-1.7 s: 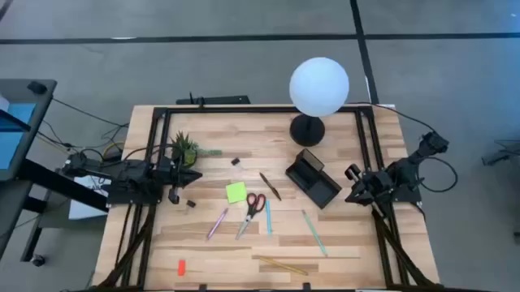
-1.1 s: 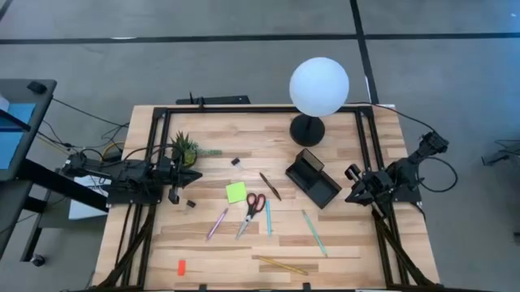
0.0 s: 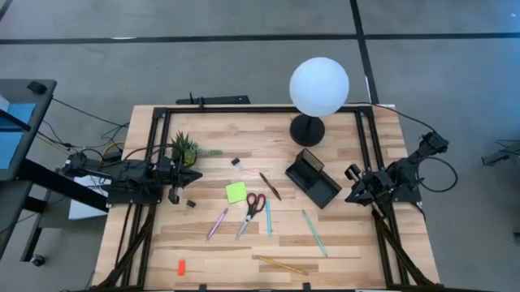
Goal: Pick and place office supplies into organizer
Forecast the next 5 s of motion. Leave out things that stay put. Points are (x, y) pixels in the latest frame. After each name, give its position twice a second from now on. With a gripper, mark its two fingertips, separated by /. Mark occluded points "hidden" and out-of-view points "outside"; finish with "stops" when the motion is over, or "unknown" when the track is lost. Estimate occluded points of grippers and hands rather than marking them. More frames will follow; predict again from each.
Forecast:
robot's left gripper: (203, 176)/(203, 176) (202, 169)/(202, 169) (201, 164)/(201, 164) (195, 152)/(195, 153) (234, 181)/(234, 182) (235, 212)/(236, 215) (233, 225)/(236, 229) (218, 231)/(220, 233) (222, 216)/(224, 218) (222, 182)/(224, 185) (211, 165)/(213, 168)
robot's right gripper: (345, 201)/(345, 201) (345, 201)/(345, 201) (347, 199)/(347, 199) (364, 183)/(364, 183) (358, 172)/(358, 172) (352, 169)/(352, 169) (339, 169)/(339, 168) (339, 170)/(339, 169) (328, 167)/(327, 159) (306, 210)/(307, 205) (302, 240)/(303, 234)

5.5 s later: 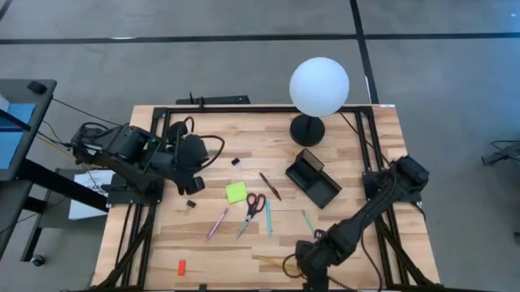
yellow pencil: (284, 265) (284, 265) (284, 265) (284, 265) (284, 265) (284, 265) (284, 261) (283, 255) (281, 251) stops
robot's left gripper: (206, 155)/(208, 158) (206, 152)/(207, 156) (206, 152)/(207, 156) (206, 151)/(207, 155) (206, 151)/(208, 155) (206, 151)/(208, 155) (206, 151)/(208, 155) (205, 144)/(206, 147) (205, 135)/(206, 138) (220, 176)/(219, 180) (225, 188)/(225, 191)
robot's right gripper: (312, 271)/(313, 264) (311, 276)/(312, 269) (307, 280)/(308, 273) (306, 279)/(307, 272) (306, 277)/(308, 270) (310, 279)/(311, 272) (311, 274)/(311, 273) (308, 269)/(308, 269) (303, 255)/(303, 255) (304, 265)/(305, 264) (289, 262)/(292, 253)

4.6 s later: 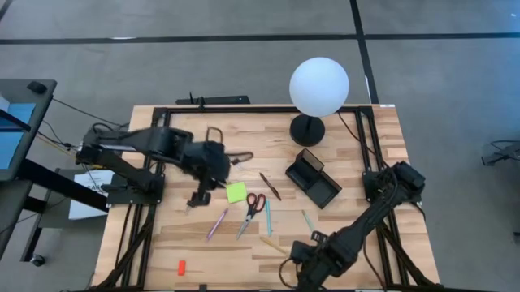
yellow pencil: (281, 250) (281, 250) (281, 250) (281, 250) (281, 250) (279, 251) (276, 251) (285, 245) (302, 232) stops
light blue pen: (268, 217) (268, 217) (268, 217) (268, 217) (268, 217) (268, 217) (268, 217) (271, 217) (279, 212) stops
robot's left gripper: (227, 185)/(226, 189) (224, 188)/(223, 191) (223, 183)/(222, 186) (228, 176)/(228, 179) (228, 173)/(229, 177) (229, 169)/(229, 172) (231, 166)/(232, 169) (232, 163)/(234, 166) (233, 162)/(233, 165) (233, 169)/(233, 172) (232, 169)/(232, 172)
robot's right gripper: (302, 267)/(303, 264) (292, 262)/(297, 253) (299, 262)/(302, 254) (299, 266)/(302, 259) (293, 262)/(296, 255) (294, 259)/(296, 255) (292, 259)/(292, 258) (306, 257)/(306, 257) (327, 219)/(327, 219) (324, 226)/(325, 220) (329, 252)/(329, 239)

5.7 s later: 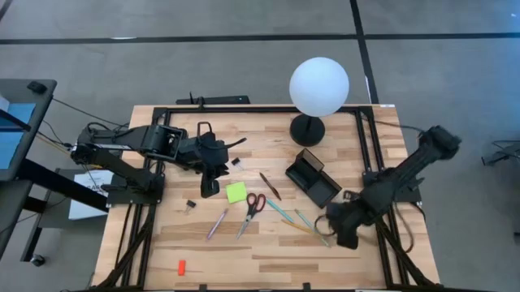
yellow pencil: (305, 230) (305, 230) (305, 230) (305, 230) (303, 230) (314, 222) (319, 204) (318, 180) (317, 172) stops
teal pencil: (313, 228) (313, 228) (313, 228) (314, 228) (314, 228) (318, 224) (322, 220) stops
robot's left gripper: (227, 170)/(228, 174) (228, 168)/(228, 171) (228, 167)/(228, 170) (228, 167)/(228, 170) (228, 167)/(228, 170) (228, 166)/(228, 169) (227, 148)/(228, 151) (227, 147)/(228, 151) (227, 148)/(228, 151) (227, 148)/(228, 152) (221, 149)/(222, 152)
robot's right gripper: (341, 230)/(342, 221) (332, 236)/(334, 228) (329, 243)/(330, 235) (329, 242)/(330, 234) (326, 241)/(327, 238) (340, 234)/(340, 233) (342, 210)/(342, 209) (333, 187)/(334, 187) (332, 189)/(333, 189) (327, 189)/(330, 187) (322, 177)/(325, 176)

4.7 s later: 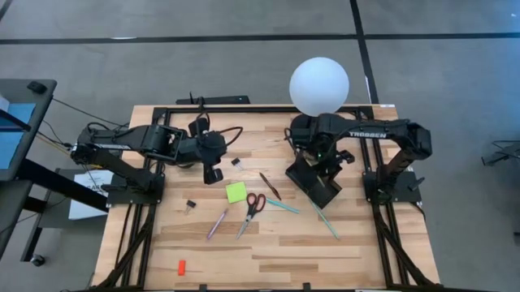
robot's left gripper: (224, 149)/(225, 152) (221, 145)/(222, 149) (226, 127)/(227, 128) (227, 123)/(227, 123) stops
robot's right gripper: (325, 184)/(328, 183) (321, 170)/(323, 168) (339, 161)/(339, 161) (317, 200)/(317, 200) (323, 198)/(323, 198) (325, 182)/(325, 182) (321, 181)/(321, 181) (328, 195)/(328, 195) (326, 181)/(326, 181) (327, 170)/(327, 170) (340, 173)/(340, 173)

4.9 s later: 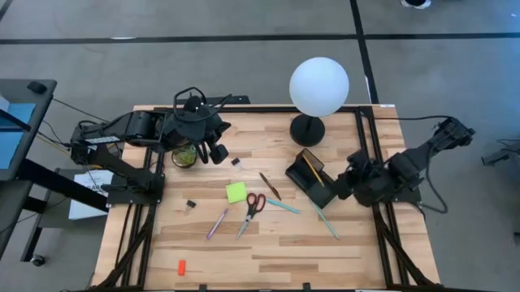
robot's right gripper: (339, 175)/(339, 175) (328, 172)/(328, 172) (331, 179)/(331, 179) (331, 184)/(331, 184) (325, 183)/(325, 183) (316, 182)/(316, 182) (310, 164)/(310, 164) (309, 162)/(309, 162) (309, 157)/(309, 157) (304, 176)/(304, 176) (314, 207)/(314, 207)

